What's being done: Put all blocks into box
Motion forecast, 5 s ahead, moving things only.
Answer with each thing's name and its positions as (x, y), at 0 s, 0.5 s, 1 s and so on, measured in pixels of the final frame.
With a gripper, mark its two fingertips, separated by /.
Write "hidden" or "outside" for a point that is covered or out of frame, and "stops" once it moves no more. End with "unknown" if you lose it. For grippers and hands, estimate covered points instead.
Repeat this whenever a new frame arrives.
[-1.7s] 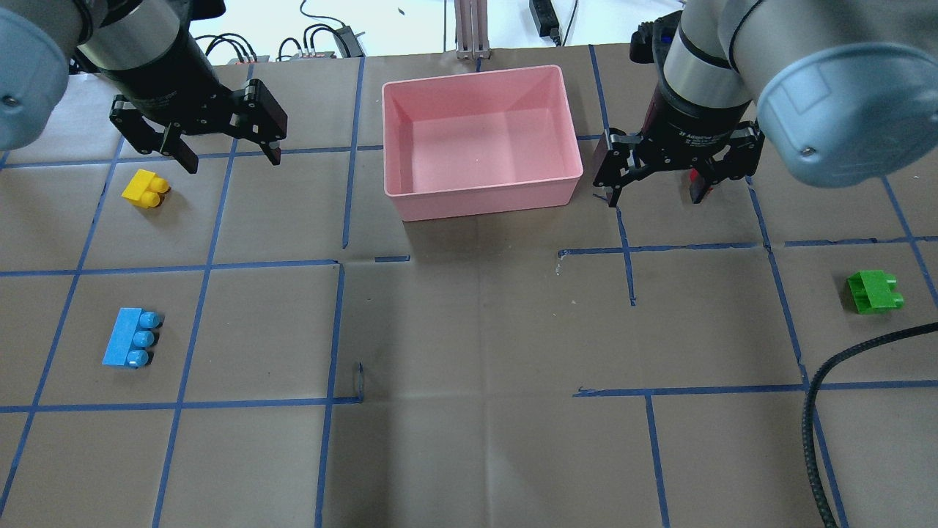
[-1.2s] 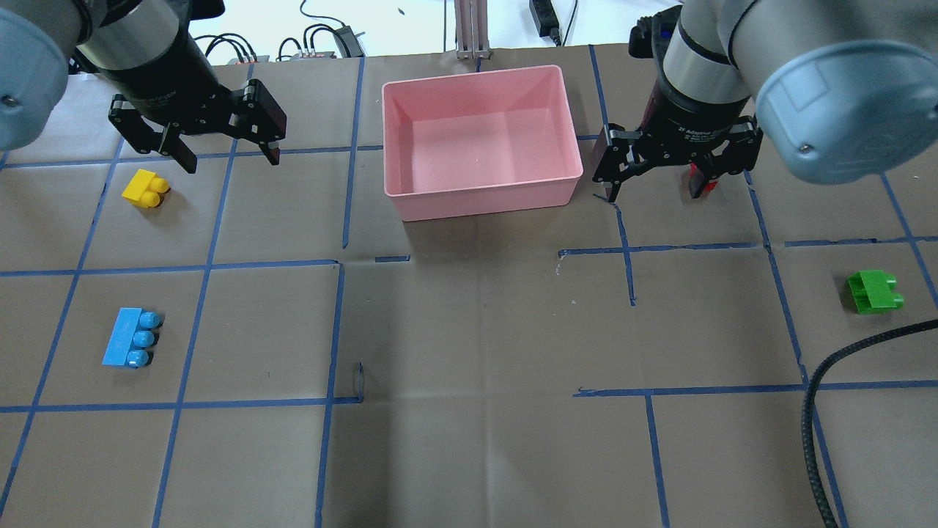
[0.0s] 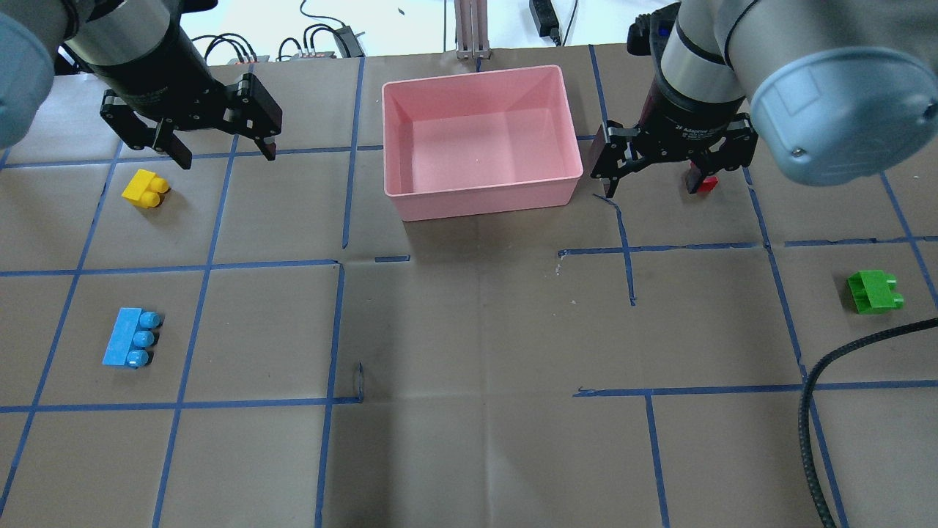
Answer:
robot's left gripper: (194, 163)/(270, 154) (137, 161)/(214, 150) (35, 180)/(111, 171) outside/(22, 263) outside/(32, 300) (8, 298)/(65, 295) (61, 298)/(112, 292) (95, 313)/(144, 308) (107, 322)/(155, 318) (110, 325)/(158, 321) (119, 329)/(158, 326)
robot's right gripper: (610, 192)/(685, 189) (612, 192)/(686, 186) (617, 192)/(691, 184) (701, 174)/(772, 160) (829, 167)/(898, 152) (869, 189)/(934, 180) (872, 221)/(934, 218) (867, 246)/(926, 245) (862, 264)/(919, 266) (853, 274)/(909, 276) (849, 284)/(903, 285)

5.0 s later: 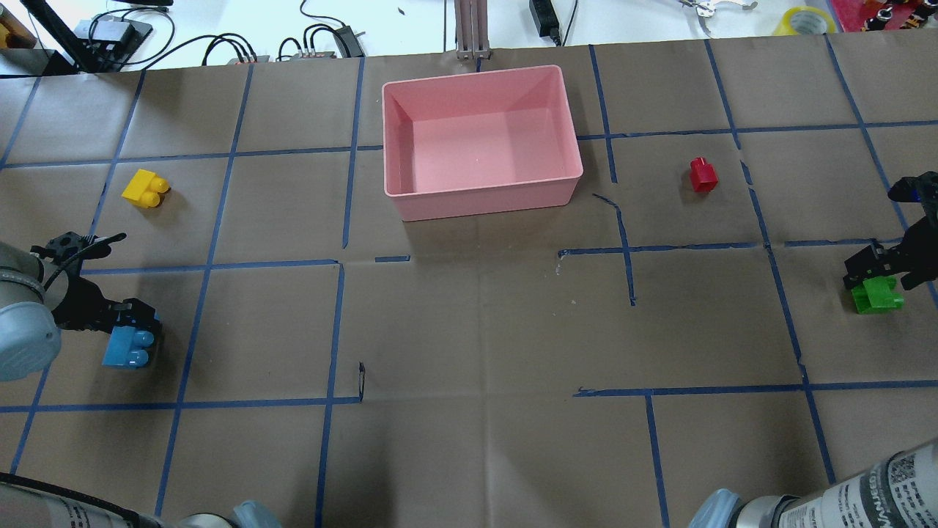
blue block: (132, 337) (127, 335) (94, 292) (84, 206) (157, 149) (277, 131) (398, 113) (425, 137) (424, 148) stops
green block: (875, 292) (875, 292) (877, 292) (895, 283) (886, 252) (840, 207) (795, 161) (709, 146) (617, 136) (528, 123) (483, 142)
robot's left gripper: (120, 329)/(158, 326) (123, 328)/(154, 326) (93, 295)/(125, 293) (60, 189)/(95, 187) (166, 114)/(203, 107) (337, 78)/(372, 65) (411, 99)/(444, 86) (387, 89)/(436, 70) (299, 58)/(351, 40) (189, 66)/(243, 56) (103, 104)/(153, 102)
robot's right gripper: (849, 284)/(903, 286) (853, 292)/(906, 293) (860, 296)/(902, 296) (874, 289)/(912, 289) (913, 254)/outside (887, 185)/(933, 181) (784, 155)/(827, 155) (688, 145)/(729, 152) (577, 140)/(614, 153) (494, 115)/(529, 129) (463, 116)/(498, 131)

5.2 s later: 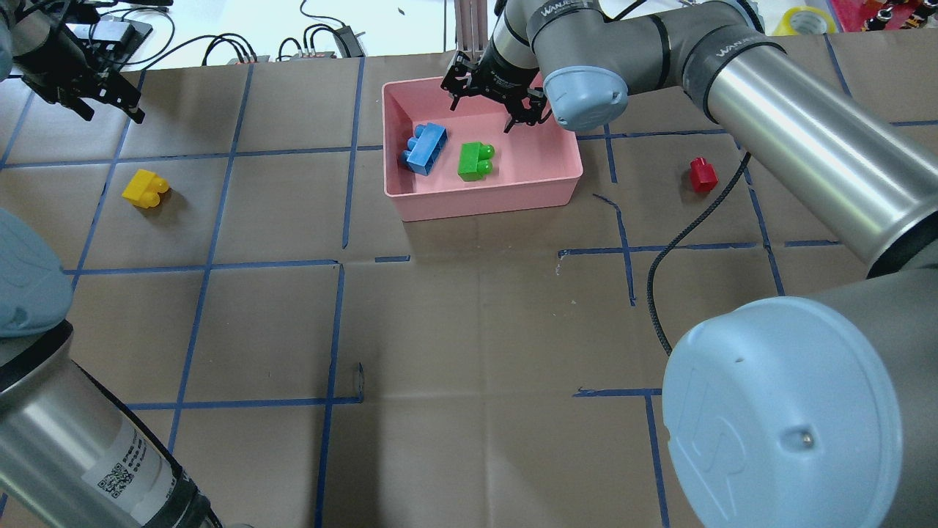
yellow block: (145, 189) (145, 189) (145, 189) (145, 189) (145, 189) (143, 188) (141, 187) (152, 168) (186, 120) (252, 79) (376, 82)
robot's left gripper: (92, 117)/(139, 119) (107, 148)/(143, 162) (129, 172)/(161, 191) (130, 176)/(163, 194) (131, 181)/(164, 198) (139, 181)/(165, 194) (141, 183)/(162, 193) (128, 167)/(150, 179) (130, 120)/(156, 129) (244, 78)/(274, 75) (369, 84)/(400, 73)
robot's right gripper: (457, 108)/(504, 129) (471, 101)/(523, 118) (559, 92)/(617, 97) (643, 106)/(701, 103) (671, 149)/(724, 150) (671, 161)/(720, 161) (674, 170)/(722, 169) (676, 180)/(719, 178) (685, 179)/(711, 178) stops

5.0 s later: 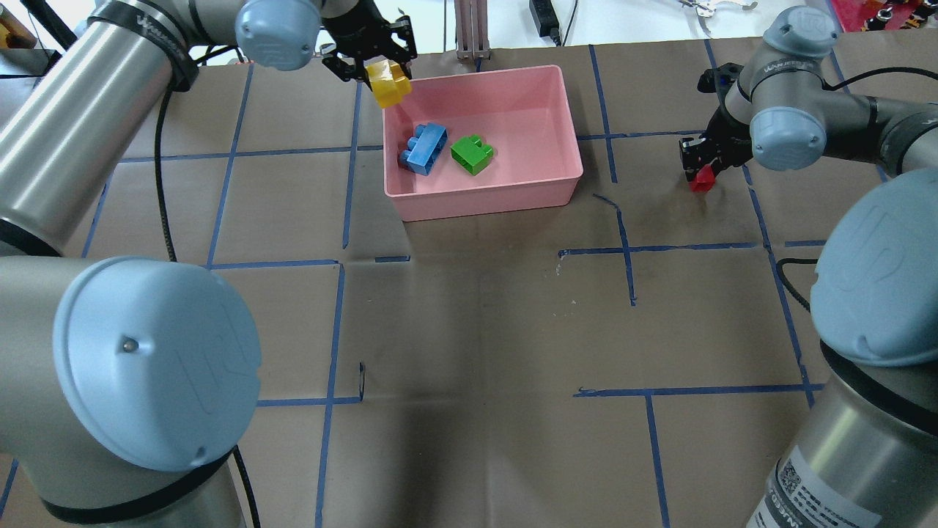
yellow block: (387, 82) (440, 107) (448, 120) (454, 116) stops
red block: (703, 176) (711, 162) (715, 144) (691, 132) (588, 120) (497, 129) (483, 143) (471, 155) stops
robot's left gripper: (377, 86)/(408, 75) (426, 110)/(456, 100) (402, 105)/(451, 89) (310, 80)/(369, 67) (254, 129)/(322, 125) (190, 158)/(259, 158) (182, 155)/(254, 155) (194, 153)/(267, 153) stops
robot's right gripper: (688, 177)/(710, 176) (698, 164)/(716, 163) (707, 147)/(726, 145) (686, 132)/(706, 132) (569, 119)/(589, 125) (483, 123)/(501, 132) (464, 103)/(502, 124) (467, 93)/(514, 118) (510, 96)/(563, 111) (560, 114)/(625, 114) (580, 171)/(651, 169)

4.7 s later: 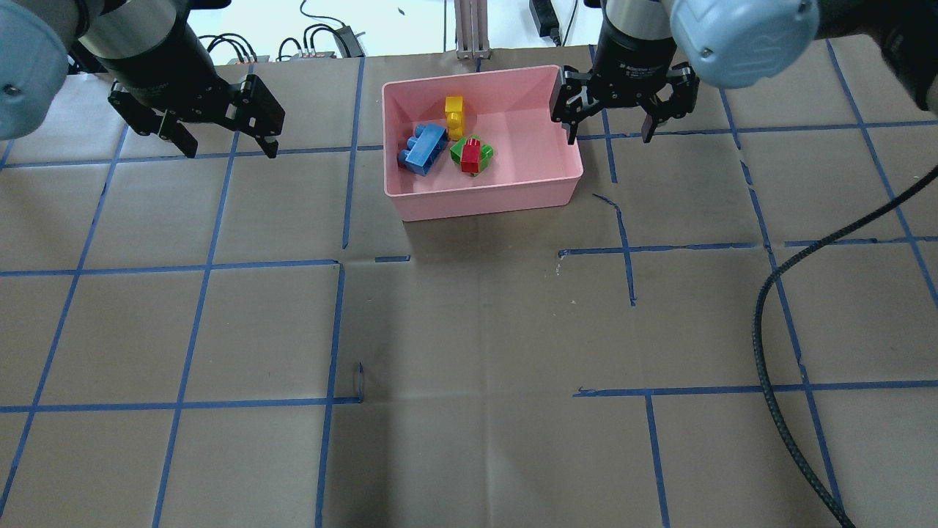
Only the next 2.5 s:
robot's right gripper: (572, 140)/(640, 138) (585, 177)/(657, 176) (594, 184)/(670, 183) (604, 206)/(681, 205) stops

